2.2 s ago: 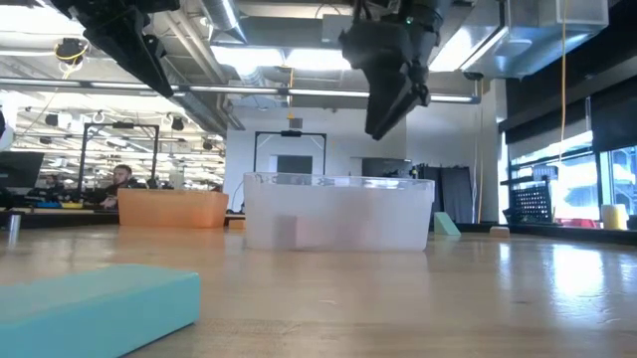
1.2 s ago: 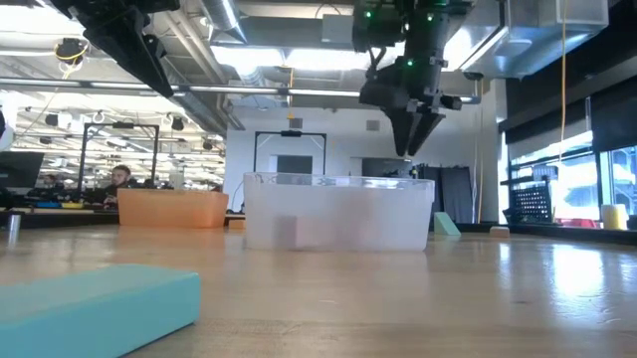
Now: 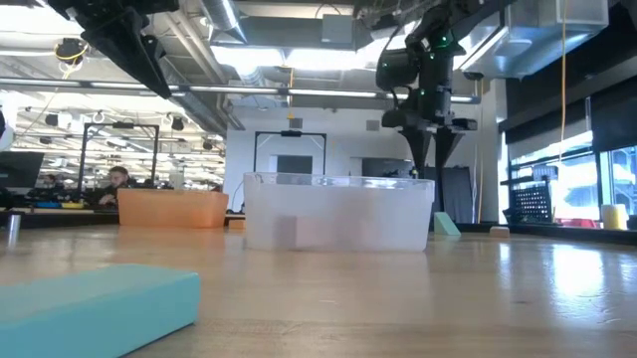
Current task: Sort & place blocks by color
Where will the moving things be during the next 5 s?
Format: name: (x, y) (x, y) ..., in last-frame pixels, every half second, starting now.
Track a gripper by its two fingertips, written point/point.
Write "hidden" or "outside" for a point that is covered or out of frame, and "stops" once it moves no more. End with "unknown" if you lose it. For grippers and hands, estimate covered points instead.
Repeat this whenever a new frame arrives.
teal triangular block: (445, 225) (445, 225) (445, 225) (445, 225) (445, 225) (445, 225) (445, 225) (445, 225) (445, 225) (445, 225) (424, 207)
robot's right gripper: (418, 170)/(436, 170) (424, 201)/(444, 201) (446, 225)/(466, 223) (447, 227)/(467, 225) (443, 226)/(462, 225) (432, 221)/(450, 220) (439, 234)/(456, 232) (439, 239)/(456, 237) (440, 239)/(457, 237) (442, 239)/(453, 238) (437, 234)/(446, 234)

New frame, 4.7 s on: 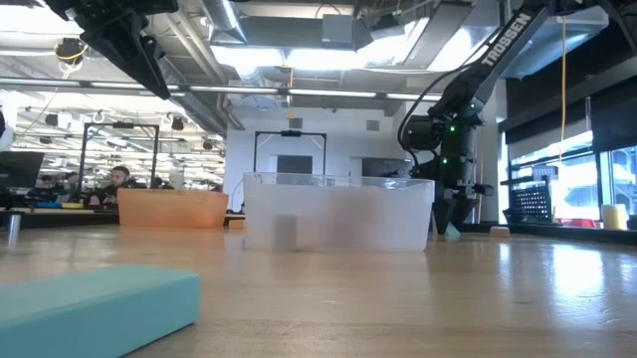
teal triangular block: (446, 226) (410, 194) (374, 162) (338, 123) (301, 85) (265, 46) stops
robot's left gripper: (168, 96)/(159, 88) (169, 96)/(159, 88) (172, 94)/(157, 90) (196, 72)/(178, 71) (224, 22)/(212, 2) (257, 38)/(246, 25) (263, 20)/(252, 6) (268, 22)/(261, 3) (270, 40)/(266, 24) (277, 41)/(272, 27) (276, 40)/(272, 26)
robot's right gripper: (442, 239)/(451, 238) (423, 225)/(432, 226) (368, 167)/(376, 171) (311, 98)/(317, 111) (279, 70)/(284, 82) (263, 59)/(266, 69) (264, 58)/(267, 68) (264, 61)/(268, 69) stops

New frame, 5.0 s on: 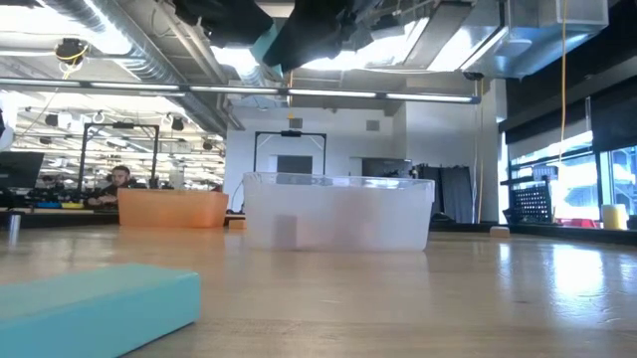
teal triangular block: (267, 50) (268, 55) (271, 60) (272, 62) (269, 68) (193, 62) (22, 27) hidden hidden hidden hidden
robot's left gripper: (276, 40)/(272, 26) (279, 47)/(276, 35) (284, 58)/(282, 47) (283, 56)/(282, 49) (279, 61)/(277, 55) (212, 57)/(206, 50) (48, 31)/(18, 2) outside outside outside outside
robot's right gripper: (267, 63)/(270, 70) (267, 62)/(269, 70) (270, 68)/(272, 75) (271, 69)/(273, 76) (270, 68)/(273, 78) (280, 83)/(283, 90) (288, 86)/(288, 95) (286, 85)/(286, 93) (287, 75)/(284, 88) (286, 75)/(284, 89) (336, 42)/(333, 64)

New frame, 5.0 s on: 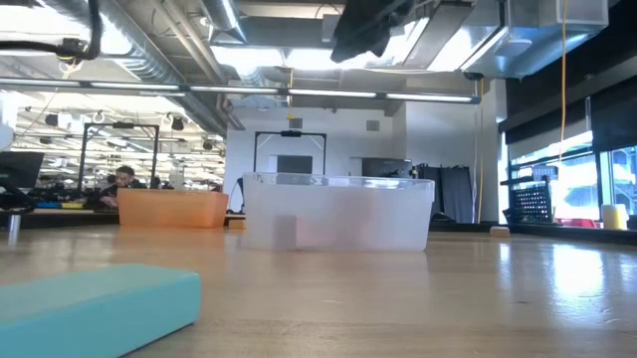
robot's left gripper: outside outside outside (13, 113)/outside (16, 108)/outside (17, 106)/outside (32, 99)/outside stops
robot's right gripper: (336, 42)/(333, 64) (408, 23)/(398, 54) outside/(460, 16) (632, 6)/(591, 61) outside outside outside outside outside outside outside

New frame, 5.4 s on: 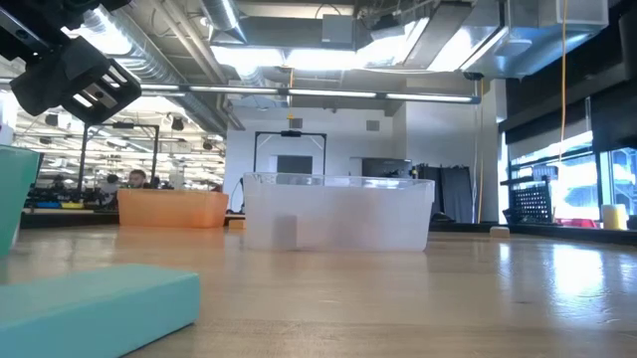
teal rectangular block: hidden hidden (632, 279) (587, 269) (531, 257) (429, 200) (290, 105) (256, 65) stops
robot's left gripper: (30, 100)/outside (30, 100)/outside (29, 101)/outside (29, 101)/outside (86, 105)/(19, 62) (171, 75)/(122, 67) (202, 27)/(160, 36) (233, 34)/(205, 49) (238, 21)/(210, 37) (254, 41)/(228, 59) (262, 44)/(241, 57)
robot's right gripper: outside outside outside outside (573, 272)/(554, 267) (451, 207)/(443, 221) (297, 98)/(299, 124) (269, 67)/(269, 91) stops

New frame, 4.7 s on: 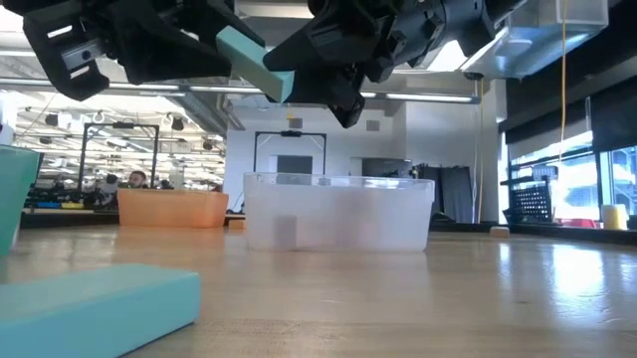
robot's left gripper: (260, 47)/(234, 65) (255, 48)/(243, 55) (250, 54)/(242, 57) (158, 51)/(146, 49) outside outside outside outside outside outside outside

